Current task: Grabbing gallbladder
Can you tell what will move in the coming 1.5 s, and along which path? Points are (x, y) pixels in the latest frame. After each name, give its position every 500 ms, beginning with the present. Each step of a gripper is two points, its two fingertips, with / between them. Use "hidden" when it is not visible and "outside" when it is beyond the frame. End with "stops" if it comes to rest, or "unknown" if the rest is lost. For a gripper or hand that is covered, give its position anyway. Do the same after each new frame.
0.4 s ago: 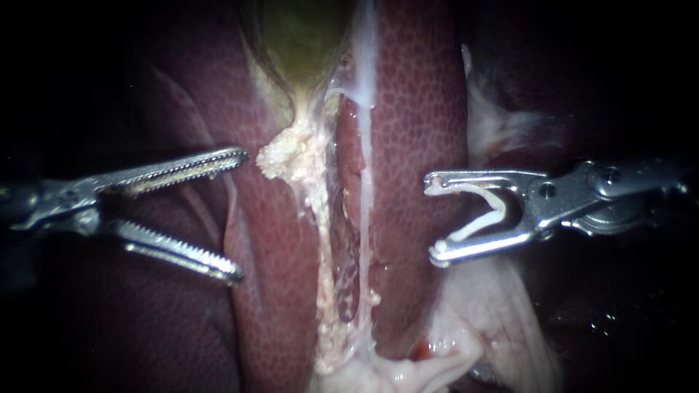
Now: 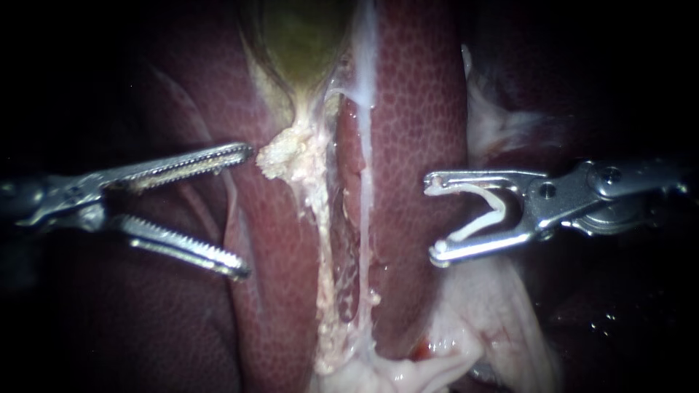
left gripper: (250, 151)/(248, 273) (278, 119)/(274, 238) (302, 148)/(301, 196) (317, 166)/(317, 171)

